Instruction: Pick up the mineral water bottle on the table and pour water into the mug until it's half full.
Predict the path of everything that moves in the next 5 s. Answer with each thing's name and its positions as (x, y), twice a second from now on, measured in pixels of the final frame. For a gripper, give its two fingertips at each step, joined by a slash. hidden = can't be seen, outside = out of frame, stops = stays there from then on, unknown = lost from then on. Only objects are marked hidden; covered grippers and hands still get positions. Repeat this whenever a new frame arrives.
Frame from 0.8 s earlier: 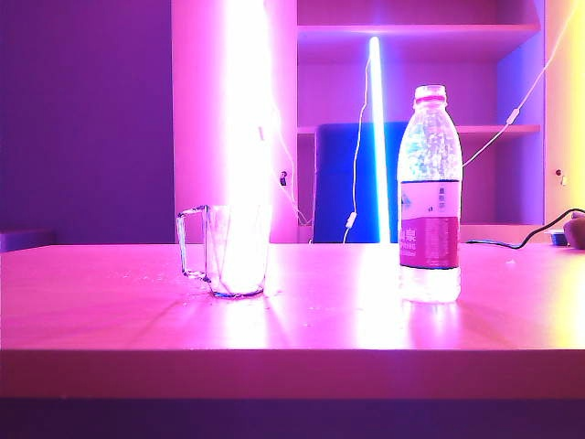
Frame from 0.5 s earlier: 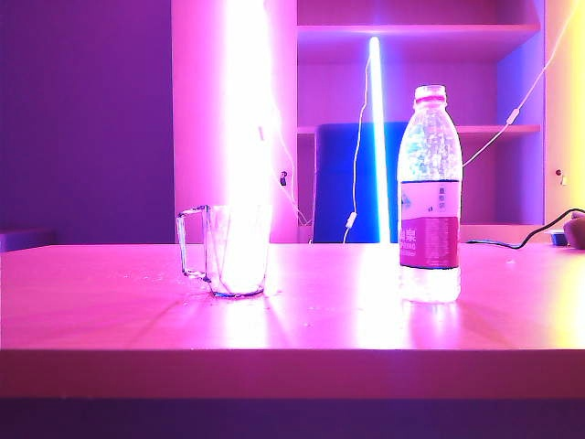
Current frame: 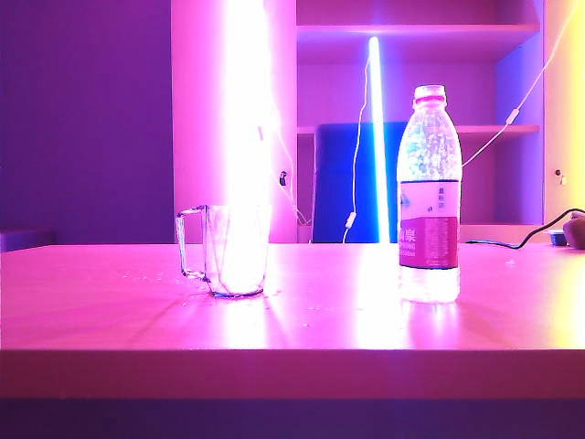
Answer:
clear water bottle with red label: (431, 195) (431, 195) (431, 195) (431, 195) (429, 194) (398, 169) (366, 153) (364, 164) (369, 153) (363, 146) (359, 145)
robot's left gripper: outside (19, 81)/(20, 80) stops
robot's right gripper: outside outside (452, 162)/(513, 179) (418, 226)/(473, 234) (388, 218)/(424, 224) (372, 182)/(398, 172) (367, 182)/(379, 157) (377, 190)/(376, 162) (383, 172)/(379, 143) (380, 165)/(373, 136) (377, 165)/(370, 136)

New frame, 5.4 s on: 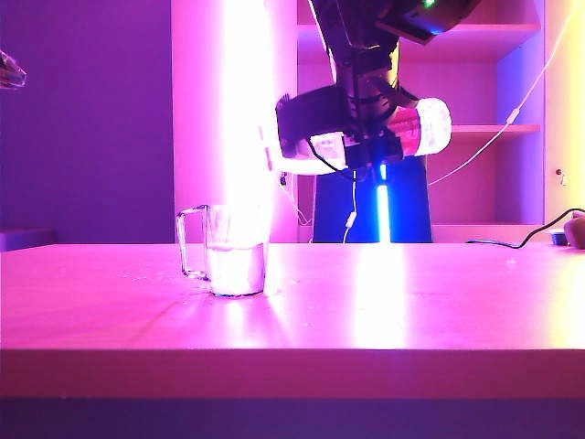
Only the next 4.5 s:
clear water bottle with red label: (356, 144) (362, 152) (385, 174) (392, 188) (394, 195) stops
robot's left gripper: (19, 81)/(20, 80) (19, 81)/(20, 80) (19, 81)/(20, 80) (19, 81)/(20, 80) outside outside outside outside outside outside
robot's right gripper: (373, 164)/(368, 135) (356, 166)/(376, 142) (363, 195)/(395, 198) (351, 214)/(408, 219) (391, 217)/(459, 222) (438, 124)/(510, 146) outside outside outside outside

